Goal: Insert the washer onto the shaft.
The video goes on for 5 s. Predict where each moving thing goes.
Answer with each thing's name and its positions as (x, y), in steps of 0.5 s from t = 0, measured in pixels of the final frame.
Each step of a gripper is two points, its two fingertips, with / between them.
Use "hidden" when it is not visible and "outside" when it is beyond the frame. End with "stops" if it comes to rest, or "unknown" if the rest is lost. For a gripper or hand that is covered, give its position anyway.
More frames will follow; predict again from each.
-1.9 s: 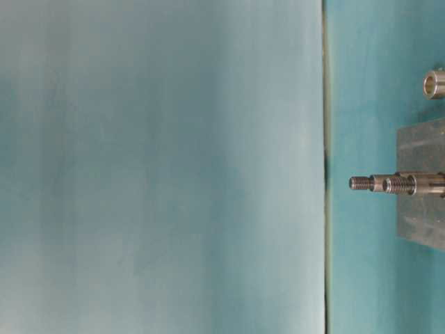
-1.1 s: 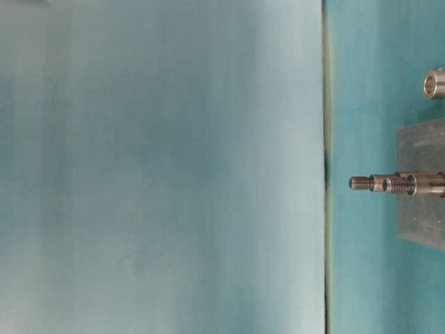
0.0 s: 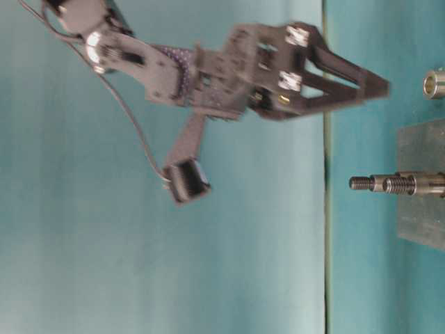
small metal ring washer: (435, 84) (435, 84) (435, 84) (435, 84) (435, 84) (425, 84) (377, 124) (327, 167) (338, 182) (346, 184) (349, 184)
robot's right gripper: (387, 93)/(358, 104) (428, 97)/(393, 107) (444, 90)/(408, 99) outside/(415, 95) (444, 87)/(427, 91) (436, 86)/(420, 89) (355, 123)/(346, 123) (329, 168)/(321, 166) (338, 191)/(329, 188) (346, 191)/(337, 189) (352, 189)/(341, 186)

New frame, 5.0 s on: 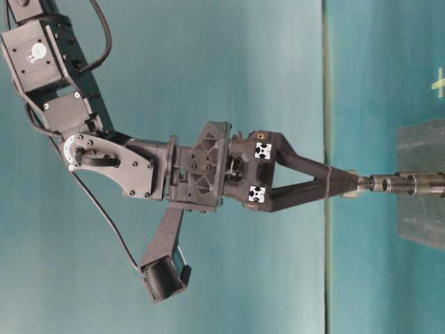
small metal ring washer: (349, 184) (391, 183) stops
large metal ring washer: hidden hidden hidden hidden hidden hidden hidden hidden hidden (400, 99) (343, 169)
robot's right gripper: (353, 189)/(340, 186) (369, 201)/(349, 192) (373, 204)/(357, 193) (349, 189)/(338, 178) (354, 115)/(340, 121) outside/(430, 80) outside outside outside (406, 93)/(392, 96) (344, 173)/(332, 172)

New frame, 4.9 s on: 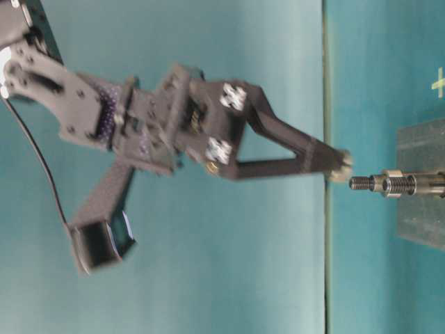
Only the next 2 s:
large metal ring washer: (339, 166) (363, 186) (383, 184) (393, 185) hidden
robot's right gripper: (335, 167)/(325, 166) (365, 189)/(351, 187) (391, 186)/(374, 185) (394, 186)/(377, 185) (429, 195)/(385, 191)

